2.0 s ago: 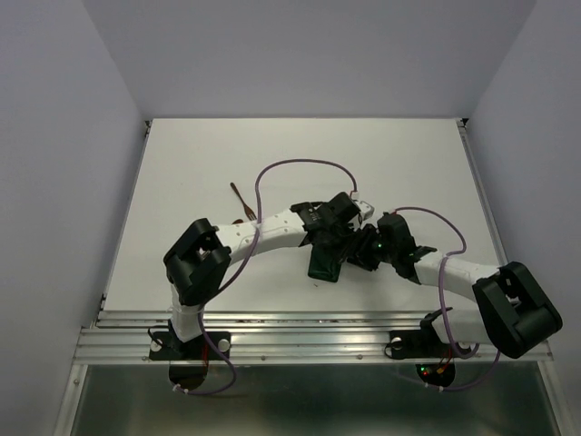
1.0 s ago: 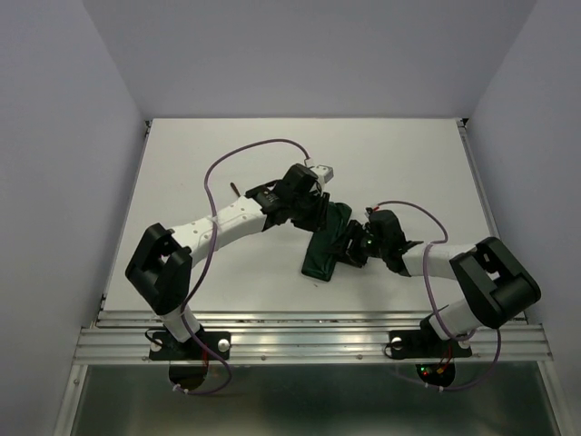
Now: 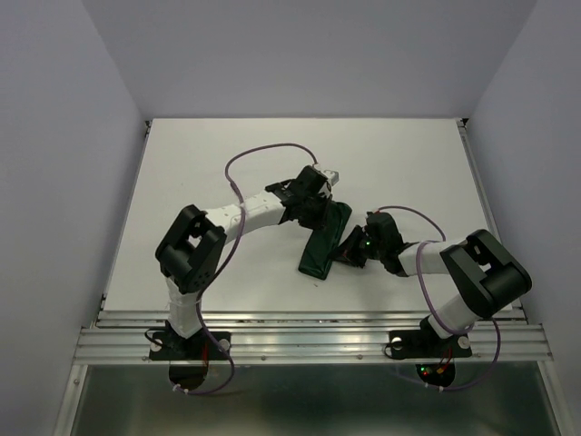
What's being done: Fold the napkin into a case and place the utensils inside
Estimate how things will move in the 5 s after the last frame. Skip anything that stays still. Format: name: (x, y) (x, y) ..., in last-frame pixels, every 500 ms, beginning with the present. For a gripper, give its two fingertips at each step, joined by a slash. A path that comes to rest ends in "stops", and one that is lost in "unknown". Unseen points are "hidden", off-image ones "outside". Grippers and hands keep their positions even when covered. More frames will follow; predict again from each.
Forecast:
dark green napkin: (325, 240) (326, 240) (329, 239) (329, 239) (329, 240) (327, 241) (328, 241) (329, 242) (328, 234) (327, 227) (326, 223)
robot's left gripper: (327, 230)/(327, 230) (332, 236)/(332, 236) (340, 231)/(340, 231) (342, 228)/(342, 228) (348, 225)/(348, 225) (339, 202)/(339, 202) (341, 202)/(341, 202) (343, 207)/(343, 207) (339, 199)/(347, 200) (324, 177)/(338, 180) (312, 199)/(329, 207)
robot's right gripper: (328, 255)/(328, 255) (329, 255)/(329, 255) (328, 254)/(328, 254) (328, 254)/(328, 254) (328, 255)/(328, 255) (329, 256)/(329, 256) (330, 257)/(330, 257) (330, 256)/(330, 256) (331, 251)/(331, 251) (319, 225)/(333, 235) (388, 214)/(403, 234)

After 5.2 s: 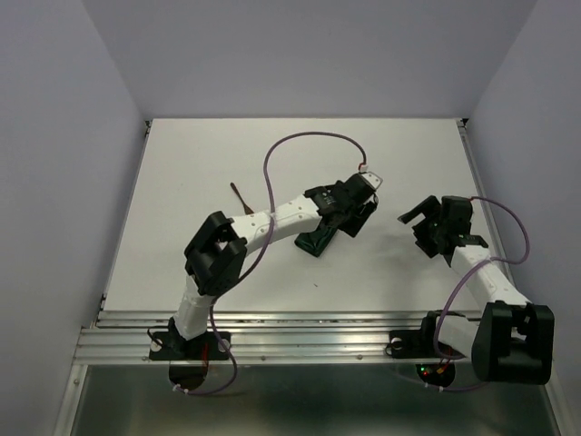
dark green napkin: (326, 222) (326, 221) (326, 220) (335, 226) (349, 238) (364, 249) (356, 244) (352, 245) (350, 242) stops
robot's left gripper: (333, 213)/(352, 225) (326, 221)/(340, 232) (331, 228)/(335, 231) (337, 229)/(337, 229) (356, 249)/(356, 249) (372, 247)/(372, 247) (358, 239)/(358, 239) (344, 238)/(349, 238) (316, 219)/(322, 219) (324, 257)/(324, 257) (317, 262)/(317, 262)
robot's right gripper: (398, 218)/(414, 240) (398, 217)/(415, 239) (398, 217)/(415, 239) (398, 219)/(415, 240) (398, 217)/(415, 238) (404, 204)/(421, 226) (405, 205)/(422, 227) (403, 207)/(421, 228) (383, 225)/(385, 227) (369, 213)/(369, 213) (370, 215)/(370, 215)

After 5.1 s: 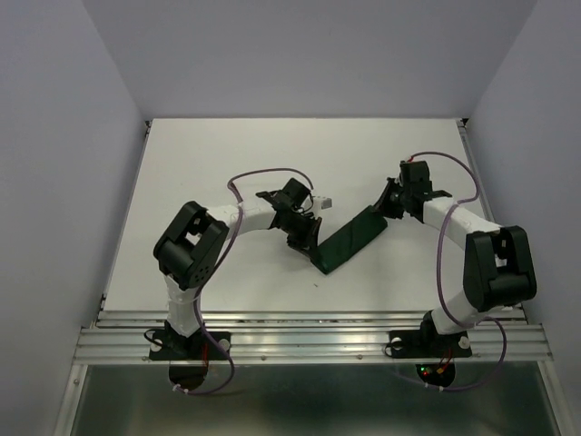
dark green napkin: (350, 240) (346, 238) (342, 237) (345, 226) (345, 226) (345, 226) (345, 226) (345, 226) (345, 226) (345, 226) (339, 229)
wooden fork: (244, 203) (244, 203) (244, 203) (244, 203) (244, 203) (244, 203) (244, 203) (259, 195) (285, 189) (322, 210) (321, 230)
robot's left gripper: (318, 259)/(318, 259) (332, 249)/(332, 249) (323, 261)/(323, 261) (310, 212)/(313, 213) (229, 197)/(246, 192) (230, 205)/(246, 198) (236, 198)/(244, 195) (244, 199)/(244, 199) (294, 175)/(294, 175) (327, 207)/(327, 207) (327, 230)/(327, 230)
robot's right gripper: (370, 210)/(370, 210) (351, 237)/(351, 237) (349, 233)/(349, 233) (348, 211)/(351, 212) (350, 199)/(372, 206) (350, 207)/(373, 214) (350, 213)/(374, 220) (350, 214)/(373, 221) (366, 206)/(385, 216) (386, 206)/(387, 207) (371, 202)/(373, 203)

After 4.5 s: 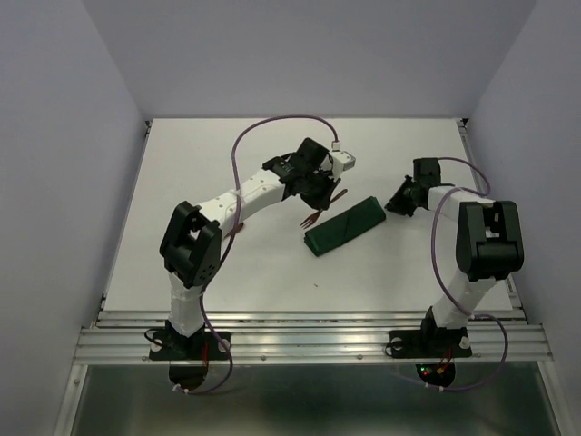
dark green napkin: (345, 226) (339, 229) (330, 231) (325, 232) (324, 232) (324, 232) (323, 232) (321, 234) stops
wooden fork: (322, 210) (321, 230) (313, 241) (310, 241) (310, 240) (310, 240) (310, 240) (312, 236) (313, 232) (314, 230) (314, 227)
robot's left gripper: (327, 207)/(327, 207) (327, 230)/(327, 230) (318, 241)/(318, 241) (312, 239)/(312, 239) (312, 236)/(312, 236) (310, 238)/(310, 238) (311, 241)/(311, 241) (315, 236)/(315, 236) (317, 233)/(317, 233) (316, 228)/(316, 228) (316, 223)/(316, 223)
robot's right gripper: (386, 206)/(387, 207) (371, 202)/(373, 203) (357, 202)/(358, 203) (357, 202)/(359, 203) (357, 202)/(358, 203) (354, 192)/(355, 193) (342, 196)/(343, 197) (334, 198)/(336, 199) stops

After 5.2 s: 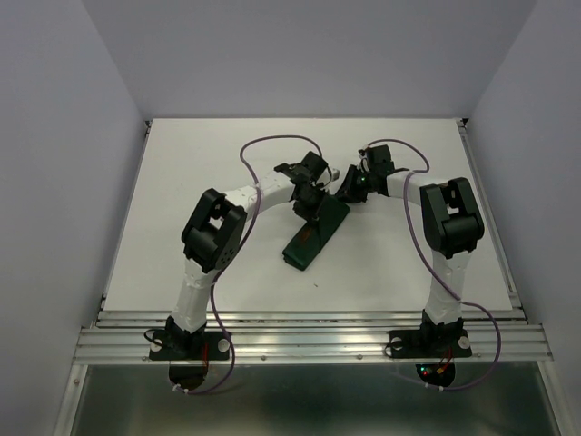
wooden spoon: hidden hidden (224, 237) (224, 237) (224, 237) (222, 235) (220, 232) (220, 232) (220, 232) (219, 228) (225, 216)
robot's left gripper: (315, 223)/(316, 223) (309, 223)/(319, 228) (296, 210)/(320, 220) (213, 220)/(238, 216) (213, 250)/(237, 234) (219, 242)/(238, 222) (216, 234)/(235, 214) (213, 220)/(228, 204) (203, 226)/(221, 205) (212, 245)/(227, 224) (220, 211)/(235, 199)
robot's right gripper: (334, 199)/(335, 200) (332, 200)/(334, 201) (337, 194)/(349, 199) (358, 191)/(376, 200) (356, 194)/(375, 204) (356, 194)/(375, 204) (356, 193)/(375, 203) (355, 194)/(374, 205) (353, 196)/(372, 207) (351, 199)/(369, 209) (351, 202)/(370, 213)

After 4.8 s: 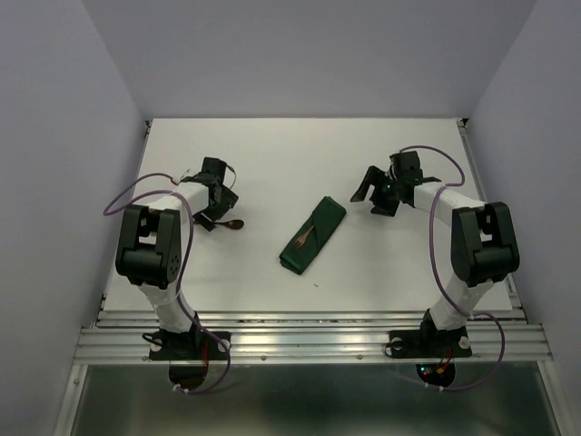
wooden spoon: (219, 223) (233, 205) (239, 203) (243, 202) (263, 204) (281, 215) (289, 229) (297, 243) (304, 245) (309, 242) (311, 238)
robot's left gripper: (215, 225)/(231, 208) (233, 211)/(246, 205) (239, 209)/(241, 209) (243, 205)/(244, 205) (259, 203)/(259, 203) (289, 231)/(289, 231) (299, 247)/(299, 247) (301, 250)/(301, 250) (307, 248)/(307, 248) (310, 246)/(310, 246) (314, 242)/(314, 242)
robot's right gripper: (351, 200)/(370, 210) (351, 203)/(370, 213) (351, 203)/(370, 213) (351, 203)/(370, 213) (351, 203)/(370, 213) (350, 198)/(368, 208) (349, 198)/(367, 209) (349, 199)/(367, 209) (349, 198)/(367, 209) (350, 198)/(362, 205) (336, 204)/(339, 205)

